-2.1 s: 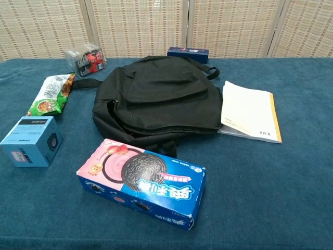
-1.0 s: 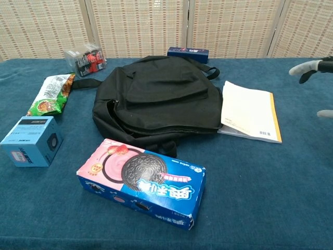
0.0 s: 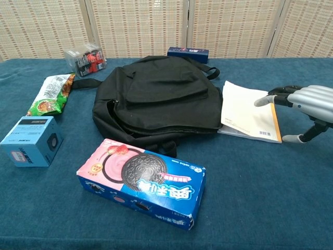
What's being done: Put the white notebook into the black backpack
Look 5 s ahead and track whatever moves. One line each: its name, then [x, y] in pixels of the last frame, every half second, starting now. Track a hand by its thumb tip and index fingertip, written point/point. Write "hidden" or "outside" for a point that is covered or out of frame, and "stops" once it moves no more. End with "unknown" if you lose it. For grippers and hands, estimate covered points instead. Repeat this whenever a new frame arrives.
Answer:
white notebook: [250, 112] [249, 111] [246, 110] [244, 108] [237, 102] [229, 93] [226, 90] [226, 88] [233, 82] [273, 61] [311, 41]
right robot hand: [283, 139]/[255, 104] [280, 141]/[252, 109] [276, 141]/[246, 109] [273, 140]/[243, 108] [258, 130]/[232, 101] [247, 108]/[226, 89] [242, 99]/[227, 87] [245, 100]/[239, 92] [254, 85]/[252, 82] [275, 60]/[271, 56] outside

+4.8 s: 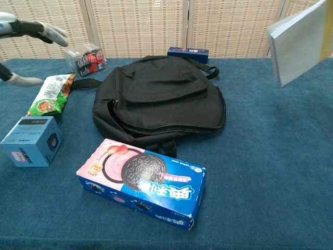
white notebook: [304, 42] [323, 39] [327, 45] [329, 48] [327, 44] [299, 36] [228, 42] [170, 61] [158, 85] [170, 106] [167, 109]
black backpack: [159, 101] [159, 101] [159, 101] [159, 101] [158, 101] [158, 97] [159, 91] [160, 90] [160, 89] [159, 88] [158, 86]
left robot hand: [41, 82]/[66, 44] [112, 114]/[139, 85] [128, 125]/[152, 99] [139, 124]/[153, 106] [144, 106]/[146, 97] [142, 79]/[138, 72] [139, 63]/[134, 56] [135, 62]/[130, 54] [133, 61]/[129, 54] [132, 61]/[127, 53] [130, 59]/[125, 51]
right robot hand: outside outside outside outside outside outside outside [195, 14]/[183, 12] [179, 54]/[172, 48] [199, 84]/[193, 81] [196, 96]/[191, 94]

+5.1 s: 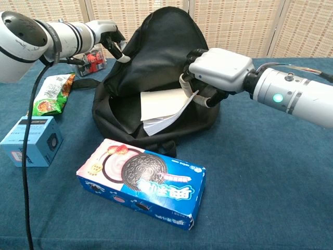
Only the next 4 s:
white notebook: [166, 108] [162, 104] [159, 100] [159, 98] [160, 98] hidden hidden hidden hidden
black backpack: [158, 86] [158, 85] [158, 85] [158, 87] [158, 93] [157, 100] stops
left robot hand: [129, 59]/[125, 51] [130, 56]/[125, 48] [129, 57]/[124, 49] [128, 63]/[123, 54] [121, 70]/[120, 56] [84, 70]/[95, 38] [28, 66]/[38, 31] outside outside
right robot hand: [194, 98]/[189, 95] [184, 98]/[182, 95] [181, 98]/[172, 92] [199, 96]/[168, 66] [245, 83]/[208, 41] [288, 72]/[253, 23] outside outside outside

